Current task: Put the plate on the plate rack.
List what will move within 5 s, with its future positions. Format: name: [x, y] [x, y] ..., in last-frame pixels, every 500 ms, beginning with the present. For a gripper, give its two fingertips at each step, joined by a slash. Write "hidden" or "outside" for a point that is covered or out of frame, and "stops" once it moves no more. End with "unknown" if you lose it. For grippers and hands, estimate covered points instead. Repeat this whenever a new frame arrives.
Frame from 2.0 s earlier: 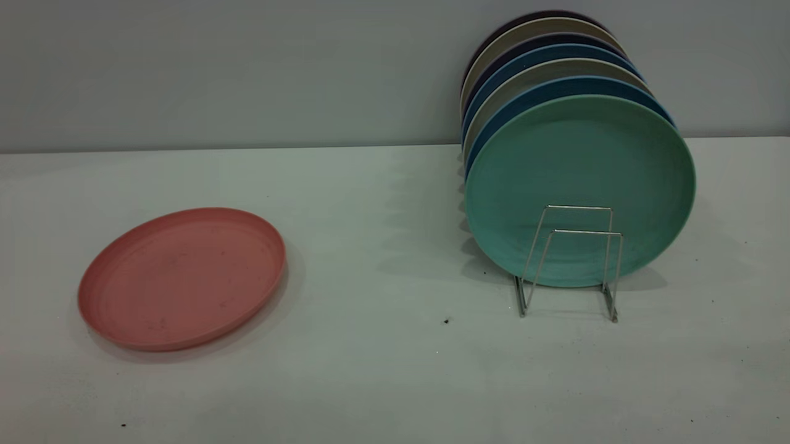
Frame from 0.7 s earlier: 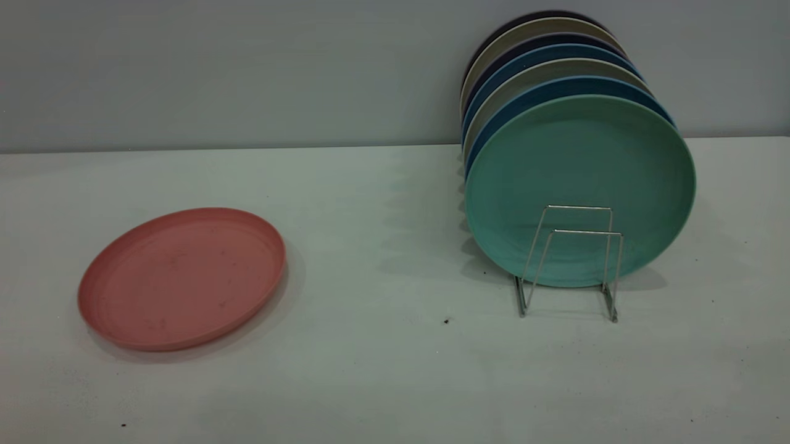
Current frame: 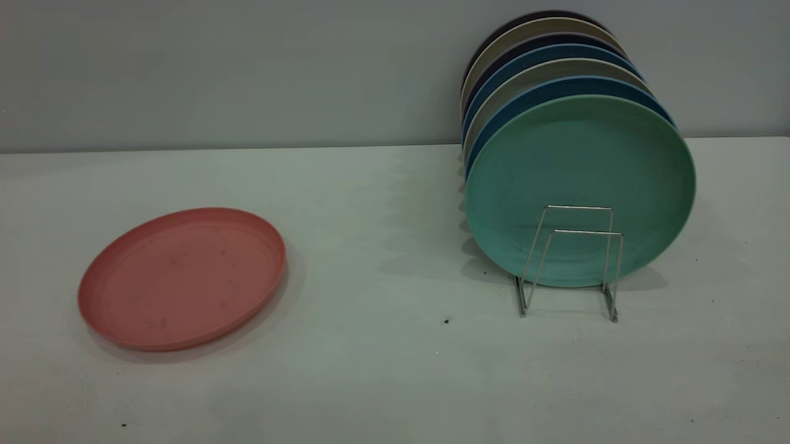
pink plate: [183, 279] [183, 279] [183, 279] [183, 279] [183, 279] [183, 279] [181, 279] [185, 285] [196, 295] [226, 298] [253, 295]
robot's left gripper: outside outside outside outside outside/[24, 241] [47, 271]/[90, 271] [68, 290]/[107, 291] [105, 289]/[115, 290] [122, 268]/[127, 270] [184, 191]/[185, 192] [215, 176]/[216, 177]
robot's right gripper: outside outside outside [789, 88]/outside [692, 97]/[713, 95] [668, 116]/[688, 113] [669, 115]/[688, 112] [668, 115]/[688, 112] [667, 122]/[685, 119] [643, 141]/[657, 136] [558, 202]/[574, 187]

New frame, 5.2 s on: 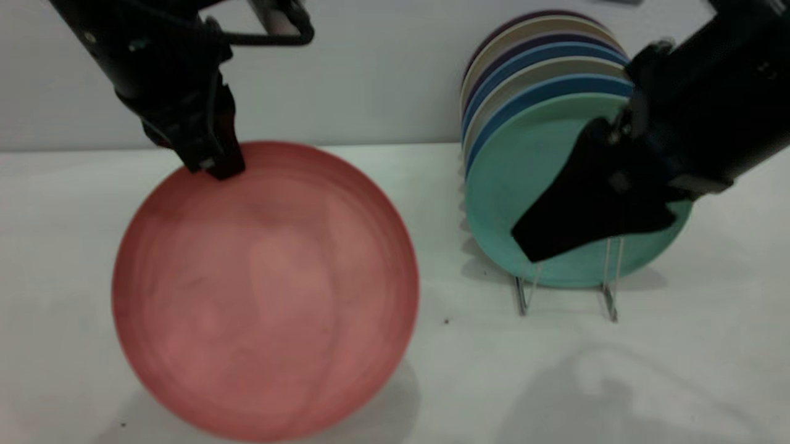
pink plate: [265, 291] [313, 319] [353, 339] [354, 342] [382, 336] [430, 321] [518, 275] [591, 190] [646, 140] [641, 121] [620, 119]
robot's left gripper: [228, 167]/[229, 168] [269, 183]/[270, 185] [310, 198]/[310, 199] [312, 194]/[313, 197] [234, 182]/[255, 207] [53, 162]/[109, 178] [32, 198]/[80, 206] [50, 236]/[96, 244] [56, 230]/[101, 238] [62, 223]/[107, 230] [63, 221]/[108, 229]
robot's right gripper: [528, 241]/[552, 224] [488, 259]/[514, 246] [463, 281]/[490, 271] [455, 288]/[459, 286] [464, 291]/[468, 289] [506, 262]/[510, 259] [594, 198]/[597, 193] [666, 107]/[668, 100] [721, 49]/[722, 42] [699, 28]/[700, 20] [663, 41]/[664, 33]

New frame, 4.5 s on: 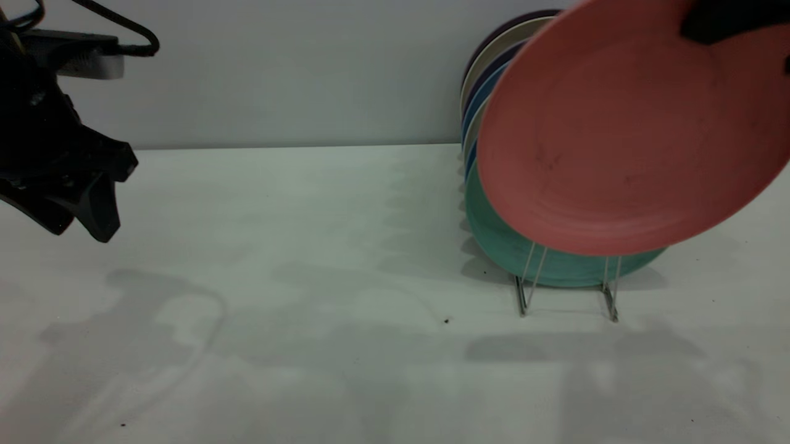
pink plate: [641, 121] [619, 119] [610, 109] [606, 96] [607, 109] [592, 150] [584, 184] [588, 205] [589, 216] stops
robot's left gripper: [62, 222]/[107, 230] [64, 221]/[108, 229] [67, 217]/[111, 224] [67, 217]/[112, 224] [68, 216]/[112, 223] [68, 216]/[112, 224] [69, 216]/[113, 223] [69, 216]/[113, 223] [66, 220]/[110, 227] [62, 223]/[106, 231] [16, 175]/[63, 186]
robot's right gripper: [697, 30]/[698, 22] [663, 42]/[663, 34] [653, 29]/[654, 22] [657, 23]/[658, 16] [661, 50]/[663, 43] [641, 92]/[643, 86] [623, 132]/[625, 126] [620, 148]/[628, 125] [611, 144]/[623, 114] [646, 117]/[661, 87] [670, 101]/[693, 77]

